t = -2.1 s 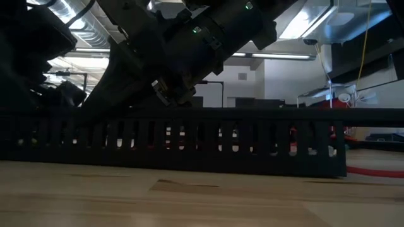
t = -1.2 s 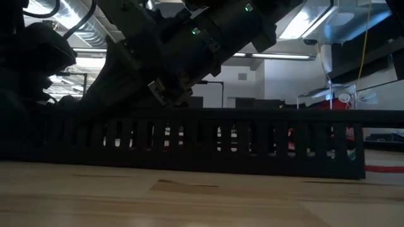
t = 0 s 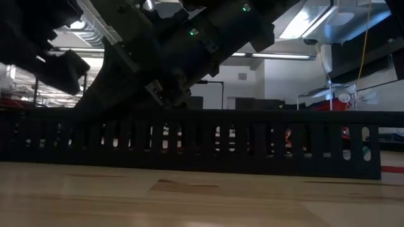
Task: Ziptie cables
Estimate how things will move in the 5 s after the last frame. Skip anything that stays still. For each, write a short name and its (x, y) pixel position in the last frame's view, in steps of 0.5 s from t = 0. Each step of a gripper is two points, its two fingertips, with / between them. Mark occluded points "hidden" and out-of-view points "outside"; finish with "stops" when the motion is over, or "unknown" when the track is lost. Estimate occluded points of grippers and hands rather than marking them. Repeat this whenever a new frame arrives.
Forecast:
black slotted cable duct: (177, 144) (172, 144) (170, 144) (168, 143) (169, 143) (167, 143) stops
long black duct cover: (247, 116) (242, 117) (241, 117) (240, 117) (241, 117) (239, 117) stops
red cable: (232, 155) (228, 154) (226, 154) (225, 154) (226, 154) (224, 154) (222, 152) stops
thin black zip tie: (22, 105) (22, 100) (23, 98) (24, 97) (24, 98) (27, 104) (27, 107) (42, 86) (39, 84) (38, 71) (46, 76)
robot's left gripper: (77, 94)/(39, 75) (36, 84)/outside outside (5, 79)/outside outside outside outside outside outside outside (78, 38)/(59, 20)
robot's right gripper: (89, 134)/(115, 142) (86, 129)/(110, 136) (87, 129)/(112, 134) (89, 128)/(113, 133) (87, 125)/(113, 131) (87, 125)/(113, 130) (86, 124)/(112, 130) (86, 124)/(112, 130) (86, 124)/(111, 130) (85, 124)/(110, 130) (83, 122)/(109, 128)

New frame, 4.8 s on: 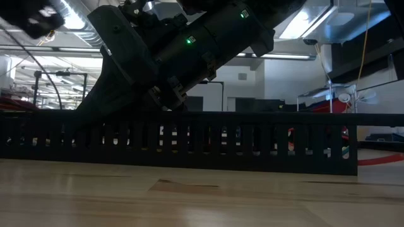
black slotted cable duct: (165, 143) (164, 143) (164, 143) (165, 143) (165, 143) (166, 143) (166, 143) (167, 143) (166, 144) (164, 144) (154, 143)
long black duct cover: (237, 117) (237, 117) (237, 117) (237, 117) (237, 117) (237, 117) (238, 117) (238, 117) (233, 117) (228, 116) (219, 117)
red cable: (220, 152) (220, 152) (220, 153) (221, 154) (222, 154) (222, 155) (223, 155) (223, 155) (221, 153) (217, 152) (205, 152)
thin black zip tie: (39, 65) (56, 91) hidden hidden hidden hidden hidden hidden hidden hidden hidden
robot's left gripper: (22, 26)/outside (72, 106)/(55, 104) (56, 82)/(34, 76) (85, 100)/(72, 98) (45, 110)/(23, 107) (61, 88)/(33, 75) (47, 125)/outside (53, 142)/(2, 133) (50, 147)/(15, 141) (51, 152)/(11, 147) (30, 157)/outside
robot's right gripper: (85, 124)/(110, 130) (83, 121)/(109, 128) (84, 121)/(109, 128) (84, 121)/(109, 128) (83, 121)/(109, 127) (83, 121)/(109, 127) (83, 121)/(109, 128) (81, 121)/(107, 128) (71, 118)/(99, 126) (51, 114)/(82, 124) (58, 120)/(88, 128)

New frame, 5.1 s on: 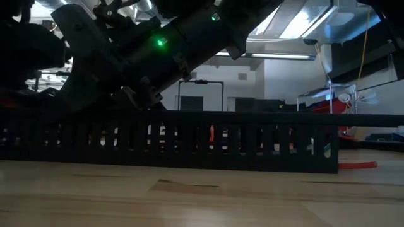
black slotted cable duct: (151, 143) (159, 143) (165, 144) (173, 143) (180, 143) (185, 143) (193, 143) (201, 143) (196, 143) (187, 130) (184, 128)
long black duct cover: (216, 117) (221, 117) (224, 116) (222, 116) (219, 117) (218, 117) (218, 116) (216, 115) (199, 115) (188, 105) (185, 106)
red cable: (202, 153) (210, 153) (217, 154) (223, 154) (230, 154) (234, 154) (241, 154) (248, 154) (243, 154) (227, 142) (223, 141)
robot's left gripper: (25, 154)/outside (22, 153)/outside (35, 146)/outside (55, 152)/(15, 147) (63, 149)/(14, 139) (19, 137)/outside (23, 149)/outside (38, 144)/outside (43, 145)/outside (23, 116)/outside (46, 114)/(8, 98)
robot's right gripper: (58, 121)/(88, 128) (55, 120)/(85, 129) (53, 118)/(84, 128) (35, 114)/(69, 125) (37, 119)/(70, 129) (40, 123)/(73, 132) (31, 115)/(66, 127) (30, 108)/(64, 121) (7, 122)/(47, 131) (38, 93)/(80, 112) (70, 56)/(102, 79)

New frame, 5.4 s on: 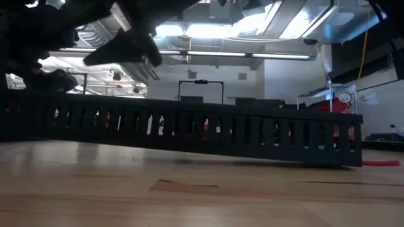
black slotted cable duct: (182, 127) (180, 134) (178, 140) (189, 141) (188, 140) (188, 138) (188, 136) (187, 136) (192, 136) (195, 136) (195, 136)
long black duct cover: (182, 107) (181, 112) (179, 117) (189, 119) (189, 121) (189, 123) (189, 125) (188, 125) (192, 126) stops
red cable: (220, 140) (221, 145) (222, 150) (231, 151) (221, 148) (212, 144) (206, 140) (205, 140) (208, 140) stops
robot's left gripper: (47, 120)/(6, 109) (50, 119)/(11, 107) (63, 71)/(27, 51) (41, 47)/(9, 19) (41, 48)/(9, 20) (41, 49)/(10, 21) (54, 51)/(32, 28) (54, 52)/(35, 28) (53, 52)/(36, 28) (76, 14)/outside outside
robot's right gripper: (54, 20)/(89, 53) (70, 79)/(72, 81) (64, 121)/(64, 121) (143, 70)/(143, 70) (185, 111)/(185, 111) (189, 118)/(189, 118) (167, 106)/(167, 106) (141, 112)/(141, 112) (147, 116)/(148, 116) (151, 48)/(151, 49) outside

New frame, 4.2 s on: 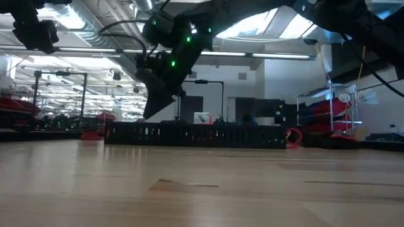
robot's left gripper: (52, 52)/(37, 28) outside outside outside outside outside outside (69, 16)/(68, 15) (85, 31)/(84, 30) (95, 44)/(94, 43) (95, 44)/(94, 44)
robot's right gripper: (146, 110)/(146, 110) (158, 11)/(158, 11) outside (259, 22)/(259, 22) (285, 24)/(285, 24) (315, 37)/(314, 37) (324, 34)/(324, 34) (325, 48)/(324, 49) stops

